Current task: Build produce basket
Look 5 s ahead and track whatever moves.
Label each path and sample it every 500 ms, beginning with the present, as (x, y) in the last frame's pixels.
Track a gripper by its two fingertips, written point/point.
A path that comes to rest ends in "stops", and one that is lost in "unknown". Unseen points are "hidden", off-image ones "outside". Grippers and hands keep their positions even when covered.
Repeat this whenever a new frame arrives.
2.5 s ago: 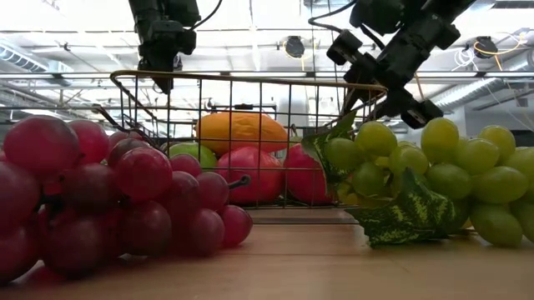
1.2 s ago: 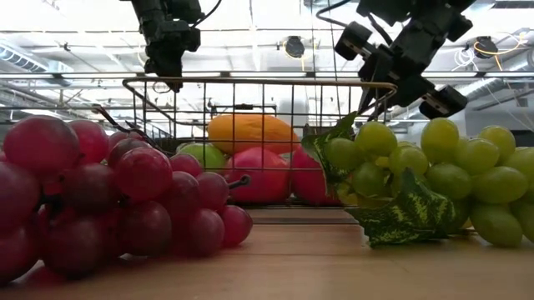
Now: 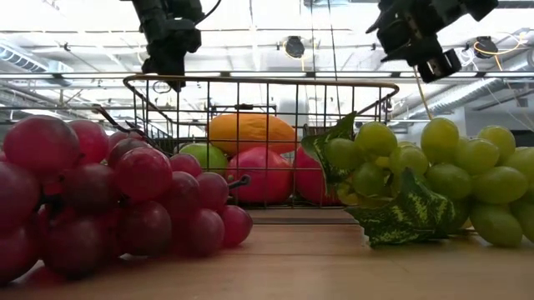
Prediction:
robot's left gripper: (180, 90)/(184, 86) (185, 82)/(193, 75) (218, 39)/(228, 27) (218, 35)/(228, 22) (185, 61)/(197, 48) (127, 45)/(133, 23) outside outside outside outside outside
robot's right gripper: (367, 33)/(381, 58) (397, 26)/(405, 54) (399, 33)/(402, 60) (366, 34)/(368, 57) (351, 40)/(356, 62) (345, 53)/(352, 75) (347, 50)/(354, 72) stops

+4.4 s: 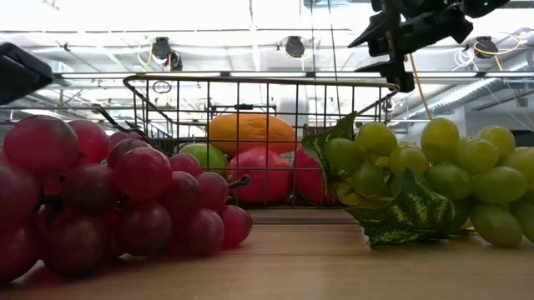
bumpy red fruit: hidden hidden (2, 167) (8, 108) (15, 36) hidden hidden hidden hidden hidden hidden
robot's right gripper: (348, 46)/(354, 69) (348, 46)/(354, 69) (348, 46)/(354, 69) (348, 46)/(354, 69) (349, 46)/(354, 69) (349, 46)/(353, 69) (350, 46)/(353, 69) (350, 46)/(353, 68) (351, 39)/(354, 63) (344, 44)/(351, 67) (330, 23)/(336, 47)

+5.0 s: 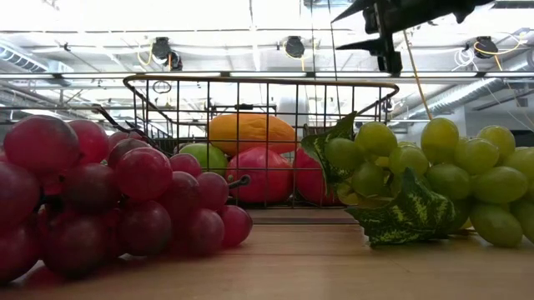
bumpy red fruit: hidden hidden hidden hidden hidden hidden hidden hidden hidden (302, 54) (300, 111)
robot's left gripper: outside outside outside outside outside outside outside outside outside (289, 73)/(305, 30) (273, 81)/(292, 34)
robot's right gripper: (330, 23)/(336, 47) (329, 21)/(335, 45) (330, 20)/(334, 44) (330, 19)/(334, 44) (335, 8)/(335, 35) (334, 6)/(334, 32) (337, 14)/(338, 41) (343, 31)/(347, 57) (335, 15)/(337, 38) (336, 4)/(336, 28) (337, 7)/(337, 31)

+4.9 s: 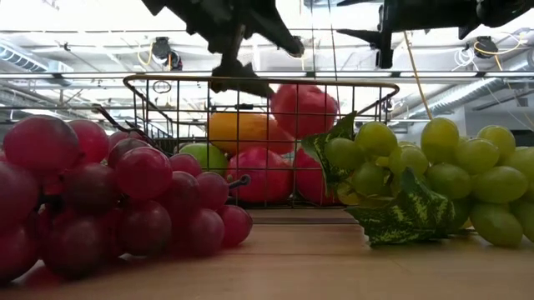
bumpy red fruit: (304, 110) (287, 117) (280, 119) stops
green cucumber: hidden hidden hidden hidden hidden hidden hidden (232, 89) (242, 43) (257, 1) hidden
robot's left gripper: (277, 94)/(297, 49) (245, 59)/(255, 39) (218, 99)/(217, 98) (199, 141)/(195, 143) (192, 161)/(188, 167) (190, 183)/(186, 189) (198, 176)/(195, 181) (222, 111)/(225, 112) (238, 43)/(245, 35) outside outside
robot's right gripper: (337, 5)/(336, 30) (339, 18)/(339, 42) (340, 37)/(343, 57) (344, 45)/(348, 63) (346, 39)/(349, 57) (346, 31)/(348, 50) (346, 32)/(349, 51) (344, 30)/(346, 49) (340, 16)/(339, 38) (341, 11)/(339, 34) (341, 11)/(339, 33)

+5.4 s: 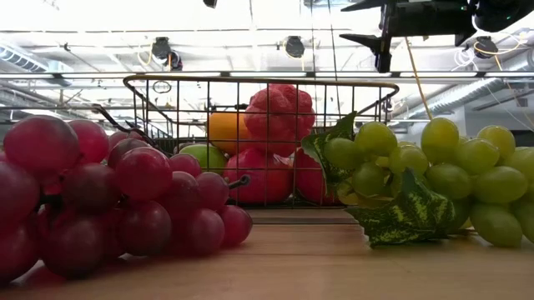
green cucumber: hidden hidden hidden hidden hidden hidden hidden hidden hidden (310, 13) (309, 36)
robot's left gripper: outside outside outside outside outside outside outside outside outside (207, 7)/outside (184, 24)/outside
robot's right gripper: (341, 10)/(339, 33) (341, 9)/(339, 32) (342, 6)/(339, 29) outside/(341, 10) outside outside outside outside outside outside (264, 44)/(271, 58)

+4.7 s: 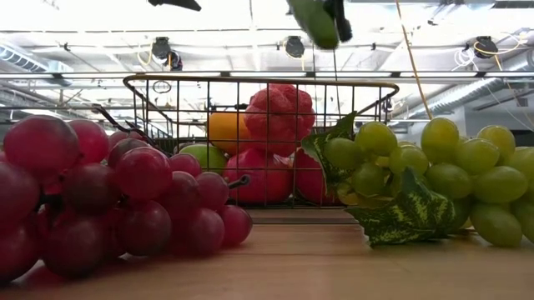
orange mango: (248, 133) (248, 133) (248, 133) (237, 131) stops
green cucumber: (310, 13) (308, 51) (306, 88) (314, 139) stops
robot's left gripper: (201, 10)/outside (174, 31)/(180, 1) (165, 37)/(171, 9) (147, 65)/(165, 41) (42, 94)/(99, 75) outside/(11, 98) outside outside outside outside outside/(20, 87)
robot's right gripper: outside/(285, 14) (259, 60)/(267, 73) (262, 65)/(270, 79) (259, 31)/(269, 58) outside/(300, 18) outside/(319, 13) outside/(325, 9) stops

